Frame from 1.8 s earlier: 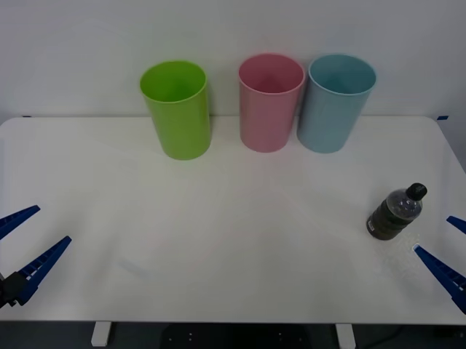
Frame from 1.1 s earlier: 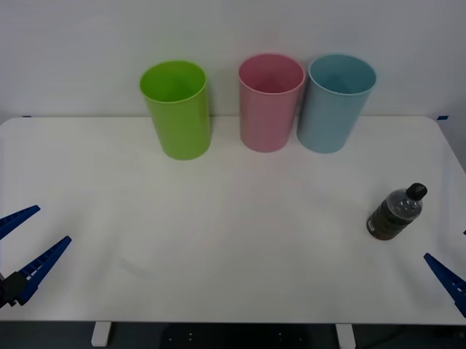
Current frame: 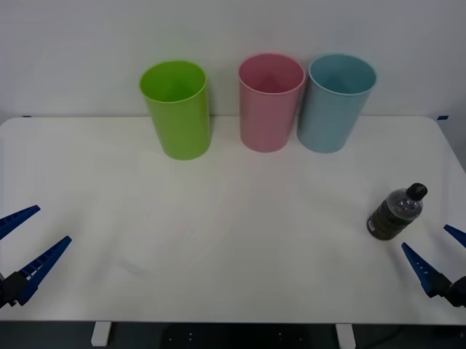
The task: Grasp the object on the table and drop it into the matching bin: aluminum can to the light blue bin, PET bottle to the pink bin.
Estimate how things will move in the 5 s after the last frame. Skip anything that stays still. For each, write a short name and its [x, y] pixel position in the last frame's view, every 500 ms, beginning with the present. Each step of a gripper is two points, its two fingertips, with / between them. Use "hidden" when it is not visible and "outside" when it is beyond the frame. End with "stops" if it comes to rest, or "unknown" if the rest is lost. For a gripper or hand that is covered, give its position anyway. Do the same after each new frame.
PET bottle with black cap: [395, 213] [395, 213] [395, 213] [395, 213] [394, 213] [394, 212] [395, 209] [396, 189] [397, 167] [385, 120] [366, 81]
robot's right gripper: [408, 246]/[447, 229] [391, 234]/[427, 219] [379, 226]/[414, 212] [371, 216]/[406, 202] [365, 212]/[401, 199] [374, 209]/[393, 202] [379, 205]/[388, 202] [379, 189]/[387, 186] [375, 162]/[383, 159] [365, 118]/[372, 115] [341, 78]/[349, 74]

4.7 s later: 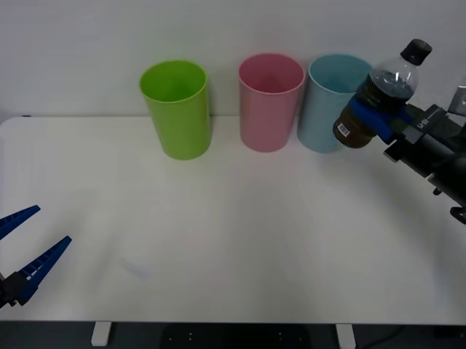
PET bottle with black cap: [379, 97] [354, 67] [327, 44] [301, 33] [287, 32] [285, 32] [276, 91] [274, 111] stops
robot's right gripper: [355, 96]/[362, 92] [330, 65]/[337, 60] [309, 41]/[317, 37] [282, 31]/[290, 27] [270, 32]/[280, 29] [270, 31]/[279, 28] [259, 35]/[290, 25] [259, 36]/[297, 23] [278, 45]/[316, 29] [307, 70]/[345, 50] [345, 107]/[381, 81]

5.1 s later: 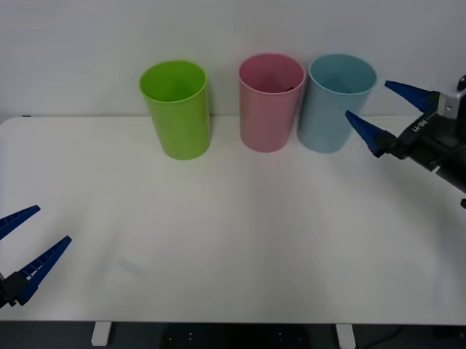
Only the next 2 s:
robot's right gripper: [349, 111]/[385, 84] [380, 147]/[413, 116] [388, 178]/[420, 144] [403, 210]/[431, 170] [421, 239]/[449, 197]

